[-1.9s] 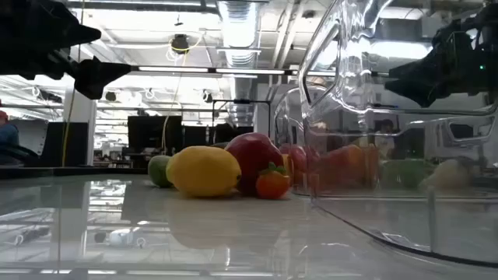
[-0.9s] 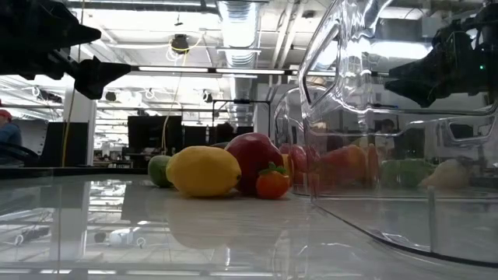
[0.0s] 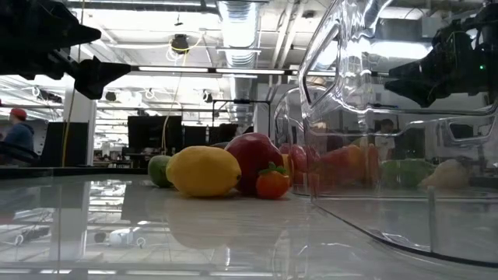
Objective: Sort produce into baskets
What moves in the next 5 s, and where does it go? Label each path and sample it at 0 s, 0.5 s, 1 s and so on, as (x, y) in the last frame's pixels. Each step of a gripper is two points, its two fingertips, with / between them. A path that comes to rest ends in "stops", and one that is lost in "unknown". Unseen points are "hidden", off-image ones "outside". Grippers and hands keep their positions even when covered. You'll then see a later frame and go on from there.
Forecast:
robot's left gripper: (129, 70)/(100, 41) (129, 70)/(101, 41) (129, 70)/(101, 41) (133, 82)/(129, 51) (132, 85)/(133, 56) (131, 76)/(133, 51) (134, 48)/(124, 23) (160, 51)/(161, 35) (181, 42)/(184, 32) (177, 49)/(179, 40) (174, 56)/(175, 47)
robot's right gripper: (383, 81)/(378, 93) (383, 81)/(378, 93) (383, 81)/(378, 93) (383, 80)/(378, 92) (382, 77)/(378, 90) (385, 72)/(379, 93) (367, 85)/(369, 96) (324, 93)/(329, 100) (302, 134)/(306, 136) (294, 151)/(292, 150) (294, 170)/(292, 165)

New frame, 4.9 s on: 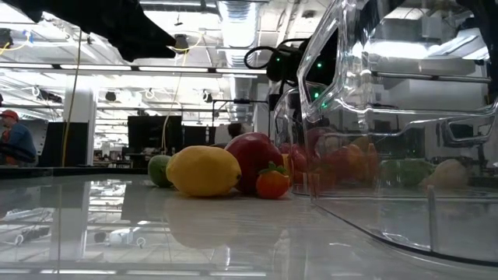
orange-yellow mango: hidden (317, 142) (309, 73) (357, 129) (377, 162) (377, 162) (379, 162) stops
robot's left gripper: (175, 55)/(175, 46) (174, 56)/(175, 46) (176, 49)/(179, 40) (179, 41)/(180, 30) (180, 45)/(181, 33) (177, 51)/(178, 40) (174, 44)/(172, 34) (165, 36)/(163, 24) stops
robot's right gripper: (293, 169)/(291, 164) (292, 143)/(291, 142) (316, 62)/(313, 72) (343, 56)/(335, 72) (270, 89)/(273, 94) (242, 130)/(239, 127) (257, 153)/(245, 143) (262, 156)/(248, 149) (245, 137)/(233, 129) (224, 132)/(211, 132) (225, 160)/(215, 156)

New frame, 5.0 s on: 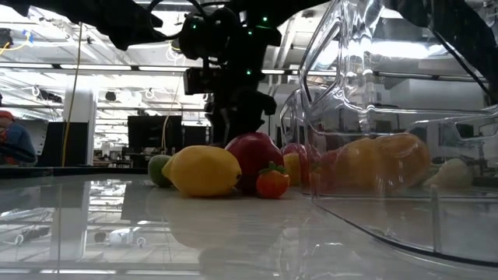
dark avocado: (229, 159) (254, 63) (313, 19) (352, 30) (461, 148) (446, 152) (449, 154) (455, 154) stops
robot's right gripper: (225, 160)/(215, 156) (261, 46)/(251, 64) (329, 8)/(309, 30) (364, 18)/(346, 47) (433, 22)/(395, 78) (378, 85)/(374, 95) (367, 143)/(372, 145) (374, 177)/(373, 178) (369, 181)/(368, 181) (359, 109)/(359, 114) (389, 79)/(380, 89)

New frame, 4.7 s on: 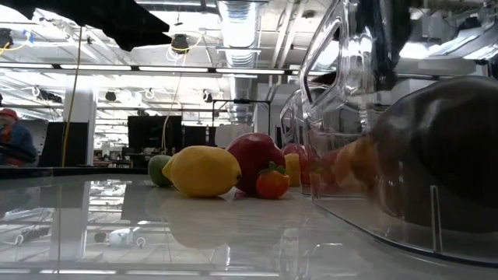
green pear: hidden hidden hidden hidden hidden hidden (210, 104) (250, 59) (294, 58) (323, 105) (352, 152)
robot's left gripper: (171, 40)/(169, 31) (172, 37)/(169, 24) (170, 42)/(166, 27) (191, 99)/(194, 95) (204, 146)/(215, 147) (207, 175)/(218, 179) (206, 164)/(213, 165) (262, 61)/(266, 45) (363, 30)/outside (372, 56)/outside (200, 86)/(192, 82)
robot's right gripper: (377, 83)/(373, 93) (376, 87)/(371, 93) (280, 105)/(281, 108) (280, 96)/(285, 96) (299, 78)/(305, 82) (299, 72)/(304, 75) (315, 60)/(319, 64) (336, 49)/(341, 56) (337, 51)/(342, 60) (338, 43)/(341, 55) (339, 44)/(341, 56)

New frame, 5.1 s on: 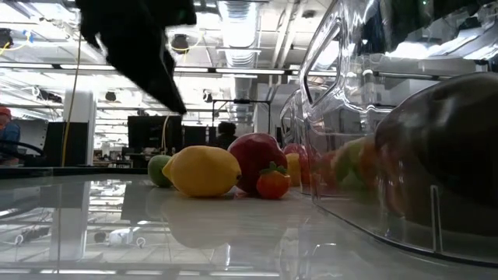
green pear: (358, 162) (353, 162) (349, 163) (349, 164) (351, 164) (353, 164) (352, 165) (352, 166) stops
small yellow fruit: (179, 170) (174, 171) (168, 172) hidden hidden hidden hidden hidden hidden hidden hidden
large yellow lemon: (205, 171) (205, 171) (205, 171) (205, 171) (205, 171) (205, 171) (205, 171) (208, 171) (231, 135) (276, 1) hidden
green lime: (164, 171) (155, 171) (146, 171) (140, 171) (134, 170) (129, 170) stops
robot's left gripper: (186, 113)/(182, 113) (197, 153)/(202, 150) (197, 177)/(200, 178) (222, 92)/(223, 77) (362, 8)/outside (340, 55)/(346, 23) (258, 84)/(239, 81) (206, 169)/(186, 188) (214, 156)/(200, 166) outside (324, 27)/outside

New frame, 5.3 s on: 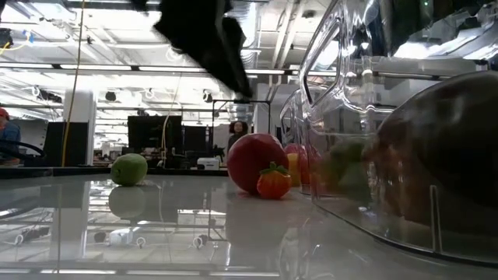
dark red apple: (257, 164) (257, 164) (254, 165) (244, 132) (288, 2) (420, 72) hidden hidden hidden hidden hidden
green lime: (129, 170) (129, 170) (129, 170) (129, 170) (129, 170) (129, 170) (129, 170) (129, 169) (126, 169) (150, 146) (250, 59)
robot's left gripper: (249, 95)/(237, 93) (267, 119)/(267, 123) (262, 151)/(259, 160) (254, 114)/(251, 116) outside outside (200, 78)/(189, 73) (142, 134)/(150, 132) (134, 170)/(142, 176) (151, 158)/(154, 161) (265, 48)/(268, 26)

